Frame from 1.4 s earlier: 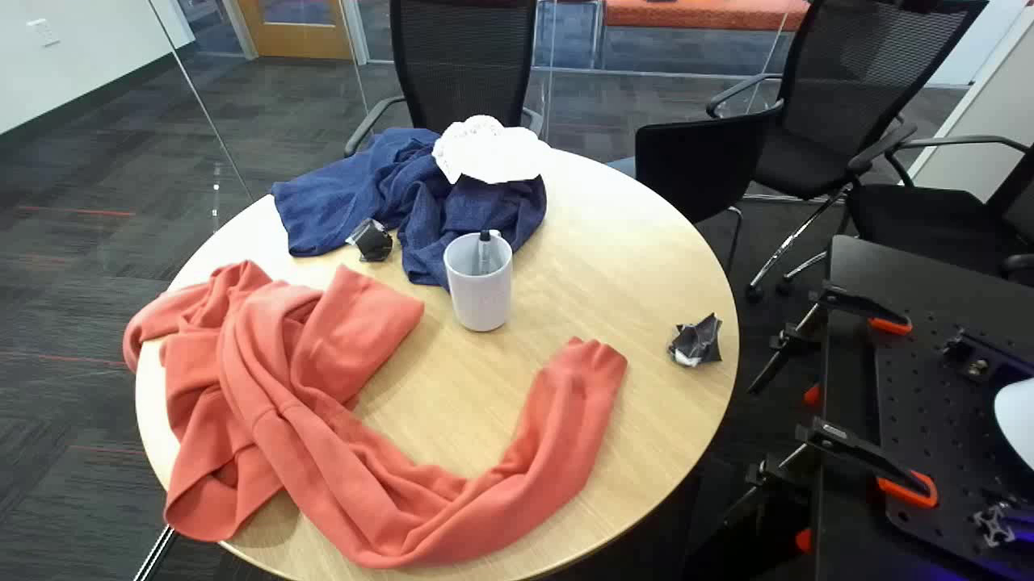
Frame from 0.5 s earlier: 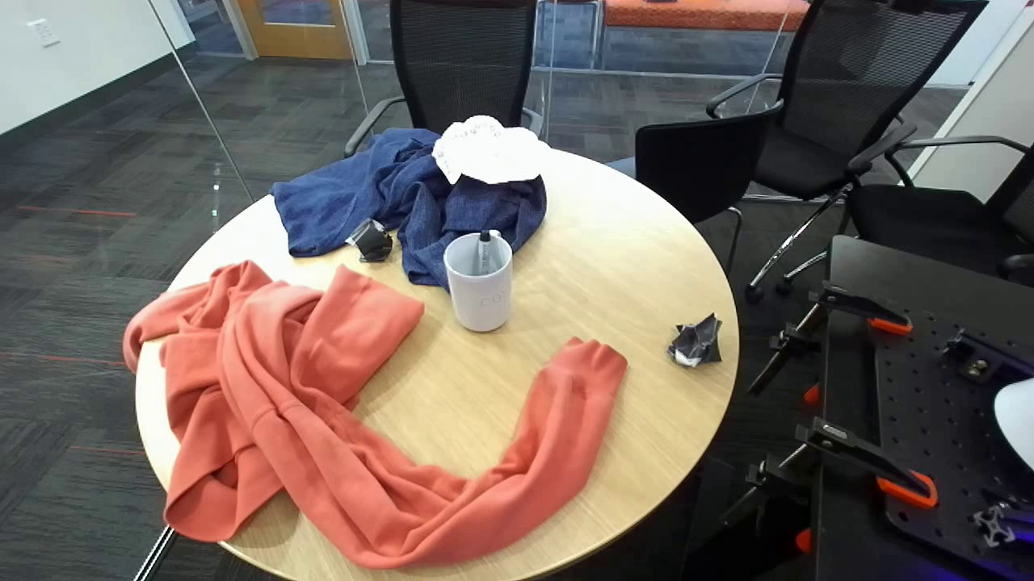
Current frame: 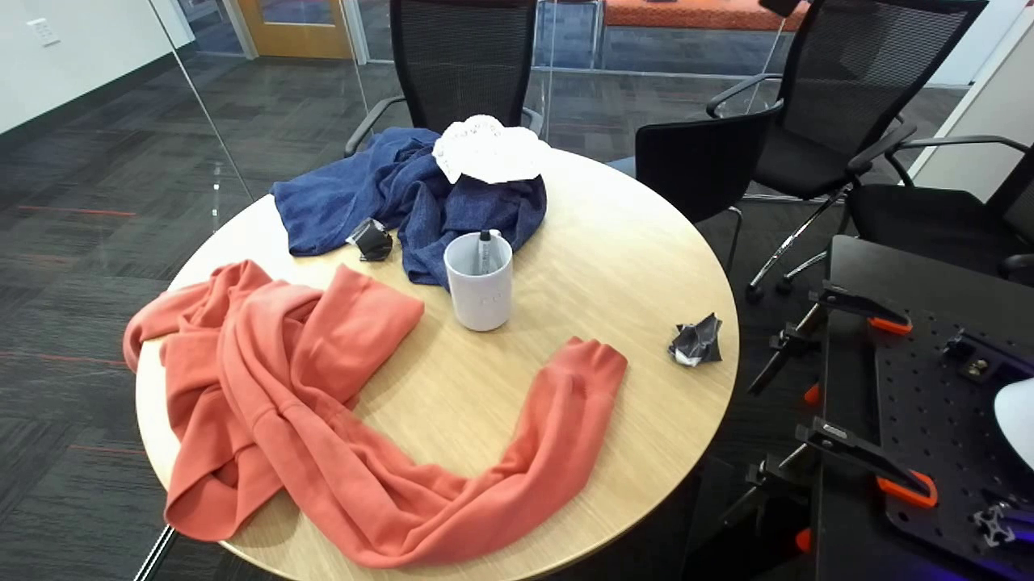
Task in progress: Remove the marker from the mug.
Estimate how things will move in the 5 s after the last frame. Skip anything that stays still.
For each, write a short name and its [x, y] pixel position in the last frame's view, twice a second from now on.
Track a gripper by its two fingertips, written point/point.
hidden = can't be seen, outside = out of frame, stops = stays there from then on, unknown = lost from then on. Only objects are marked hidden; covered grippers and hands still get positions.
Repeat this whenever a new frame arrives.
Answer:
gripper: outside/[773, 6] [711, 28]/[648, 48] [636, 46]/[550, 56] [615, 58]/[525, 67] [602, 90]/[511, 102] [546, 133]/[462, 139] [511, 164]/[437, 169] [507, 197]/[437, 205] [513, 200]/[443, 208] [516, 214]/[464, 221] [505, 223]/[466, 228]

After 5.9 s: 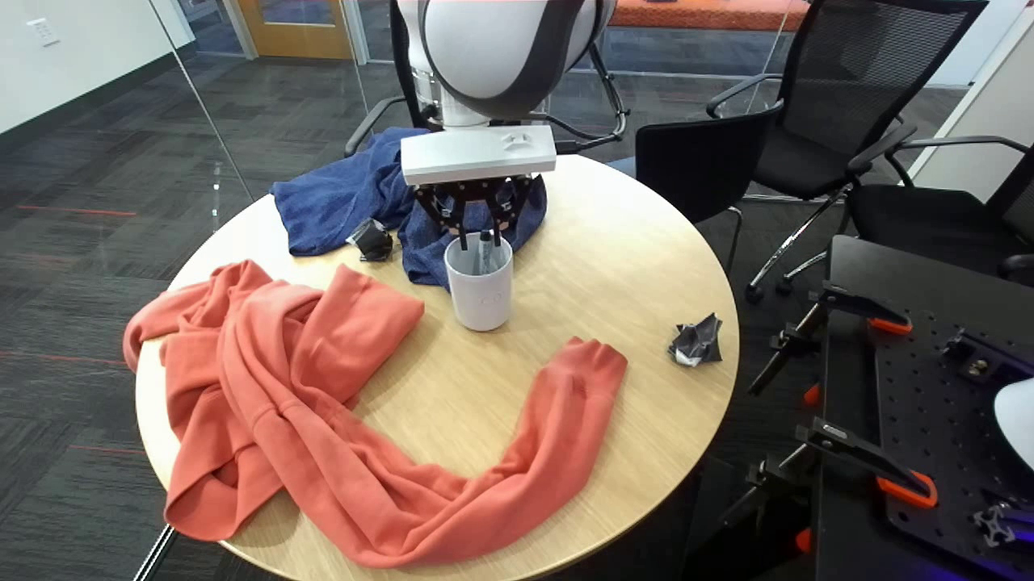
black-capped marker: [481, 274] [481, 274] [481, 274] [481, 274] [478, 272] [478, 243] [483, 185] [519, 163] [561, 164] [596, 215] [606, 260]
gripper: [495, 241]/[465, 245] [490, 250]/[461, 253] [492, 252]/[463, 256] [491, 251]/[465, 254] [483, 255]/[472, 256] [477, 233]/[465, 235] [486, 170]/[472, 171] [519, 123]/[505, 123] [572, 143]/[559, 143] [606, 205]/[594, 204] [616, 248]/[605, 248]

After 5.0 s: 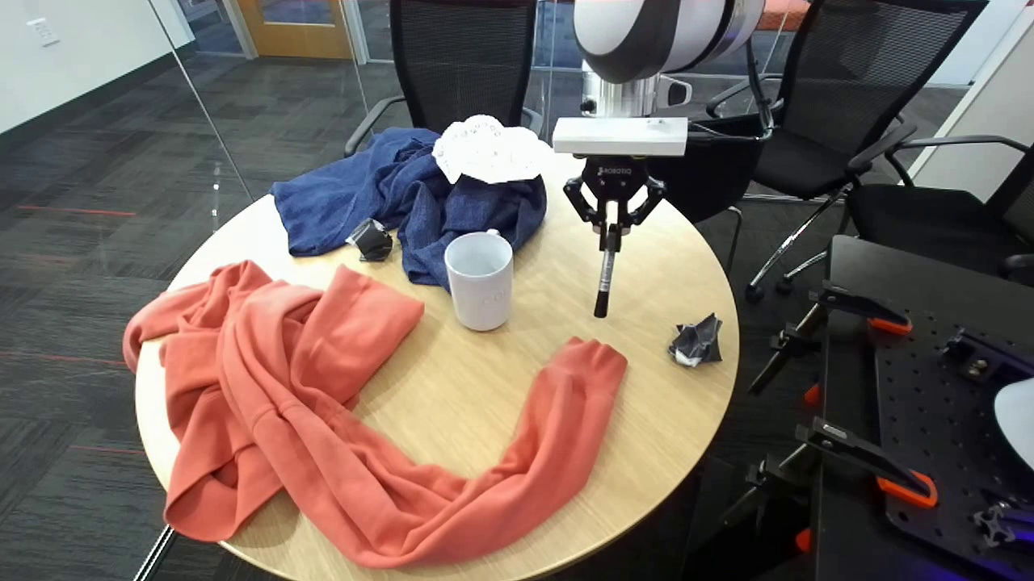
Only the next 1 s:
black-capped marker: [606, 260] [590, 269] [574, 277]
gripper: [616, 248]/[605, 248] [618, 255]/[591, 253] [615, 237]/[556, 231]

